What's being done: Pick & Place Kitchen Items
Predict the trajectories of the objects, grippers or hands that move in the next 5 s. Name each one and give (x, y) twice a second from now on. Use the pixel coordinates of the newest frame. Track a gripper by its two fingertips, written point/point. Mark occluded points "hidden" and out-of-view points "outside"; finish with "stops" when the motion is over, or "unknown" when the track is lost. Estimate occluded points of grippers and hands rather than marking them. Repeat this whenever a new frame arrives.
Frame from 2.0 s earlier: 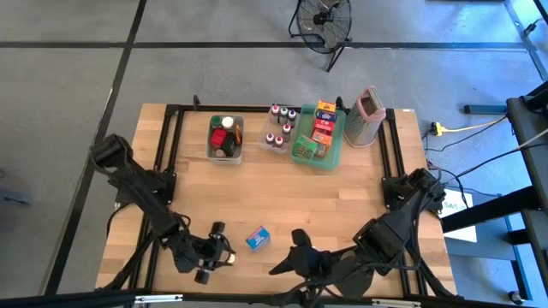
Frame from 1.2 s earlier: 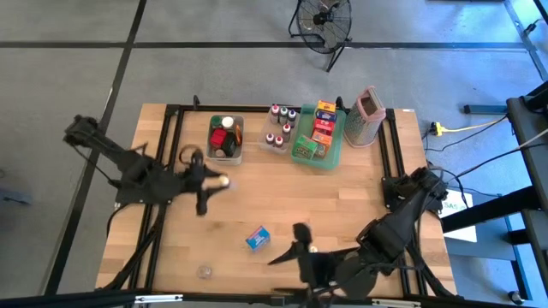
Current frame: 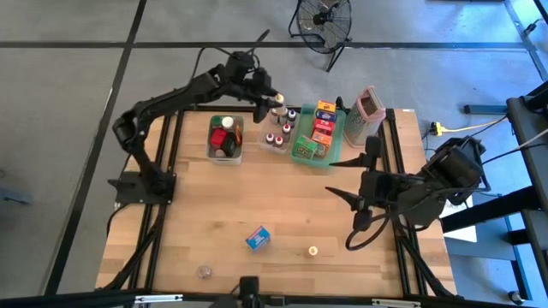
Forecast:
small bottle with yellow cap: (279, 104) (278, 107) (277, 110) (277, 113) (277, 117) (277, 121) (277, 126) (277, 129) stops
robot's left gripper: (281, 98)/(282, 106) (283, 104)/(283, 111) (277, 108)/(277, 114) (279, 107)/(279, 114) (279, 110)/(280, 117) (279, 117)/(280, 123) (280, 120)/(280, 127) stops
robot's right gripper: (326, 187)/(330, 165) (332, 168)/(337, 147) (329, 162)/(335, 142) (327, 152)/(333, 132) (326, 152)/(331, 133) (324, 147)/(329, 128) stops

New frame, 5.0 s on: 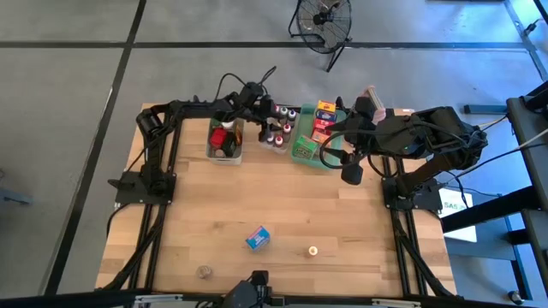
robot's left gripper: (283, 120)/(283, 130) (278, 105)/(278, 116) (260, 120)/(257, 133) (267, 169)/(254, 184) (250, 181)/(244, 200) (239, 182)/(235, 200) (218, 192)/(212, 210) (205, 202)/(199, 221) (198, 205)/(191, 224) (199, 202)/(194, 222) (200, 198)/(196, 218)
robot's right gripper: (320, 148)/(325, 129) (321, 154)/(324, 135) (321, 164)/(323, 145) (317, 206)/(312, 188) (317, 227)/(310, 210) (312, 239)/(304, 221) (293, 243)/(289, 224) (282, 258)/(278, 238) (274, 249)/(271, 230) (268, 242)/(266, 223) (265, 234)/(264, 212)

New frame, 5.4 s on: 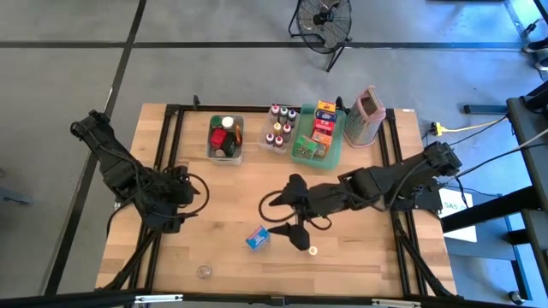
blue box: (258, 239) (258, 239) (258, 239) (258, 239) (257, 238) (257, 237) hidden hidden (324, 162) (336, 155) (335, 152)
robot's left gripper: (200, 195)/(197, 215) (201, 194)/(200, 214) (203, 197)/(203, 217) (203, 198)/(203, 218) (203, 198)/(202, 217) (203, 197)/(202, 217) (203, 198)/(203, 217) (204, 197)/(202, 217) (202, 197)/(201, 217) (207, 176)/(210, 195) (211, 168)/(214, 186)
robot's right gripper: (268, 231)/(270, 206) (270, 239)/(264, 215) (268, 236)/(259, 213) (263, 243)/(253, 222) (263, 244)/(254, 226) (259, 237)/(256, 229) (270, 214)/(271, 207) (299, 194)/(302, 188) (338, 163)/(342, 157) (344, 159)/(347, 153) (332, 156)/(334, 151)

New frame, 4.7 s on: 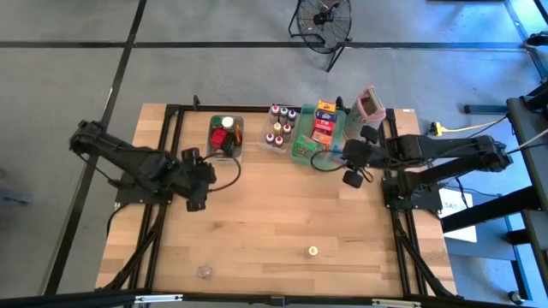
blue box: (340, 153) (332, 152) (328, 152) stops
robot's left gripper: (208, 172)/(211, 190) (213, 168)/(216, 185) (213, 168)/(216, 185) (213, 167)/(216, 185) (213, 167)/(216, 185) (213, 167)/(216, 185) (197, 176)/(200, 193) (191, 194)/(193, 211) (191, 204)/(190, 222) (206, 261)/(197, 282) (242, 285)/(235, 306)
robot's right gripper: (342, 158)/(344, 152) (333, 157)/(334, 151) (330, 153)/(331, 147) (325, 155)/(326, 149) (325, 157)/(327, 148) (322, 154)/(325, 140) (314, 153)/(314, 139) (315, 195)/(301, 179) (311, 256)/(296, 235) (312, 302)/(294, 281) outside

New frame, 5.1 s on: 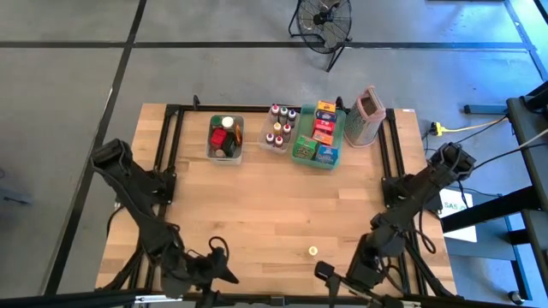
robot's left gripper: (239, 284)/(236, 305) (204, 271)/(210, 287) (190, 268)/(203, 279) (189, 272)/(203, 281) (196, 267)/(210, 276) stops

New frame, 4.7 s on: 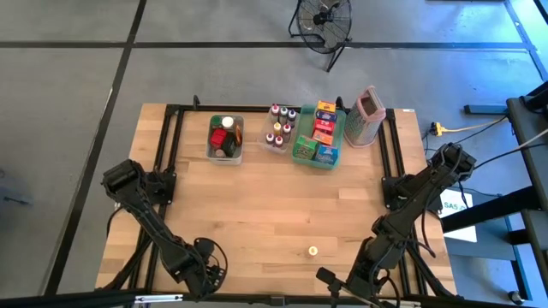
robot's left gripper: (198, 268)/(213, 275) (200, 269)/(211, 274) (200, 269)/(209, 274) (200, 260)/(209, 265) (203, 226)/(211, 233) (212, 172)/(219, 180) (226, 147)/(230, 156) (230, 150)/(235, 158) (230, 147)/(237, 153) (230, 150)/(237, 156) (233, 154)/(240, 159)
robot's right gripper: outside outside outside outside outside (319, 295)/(300, 279) (304, 273)/(288, 257) (306, 263)/(289, 249) (321, 250)/(301, 240) (326, 247)/(306, 239) (330, 244)/(310, 235)

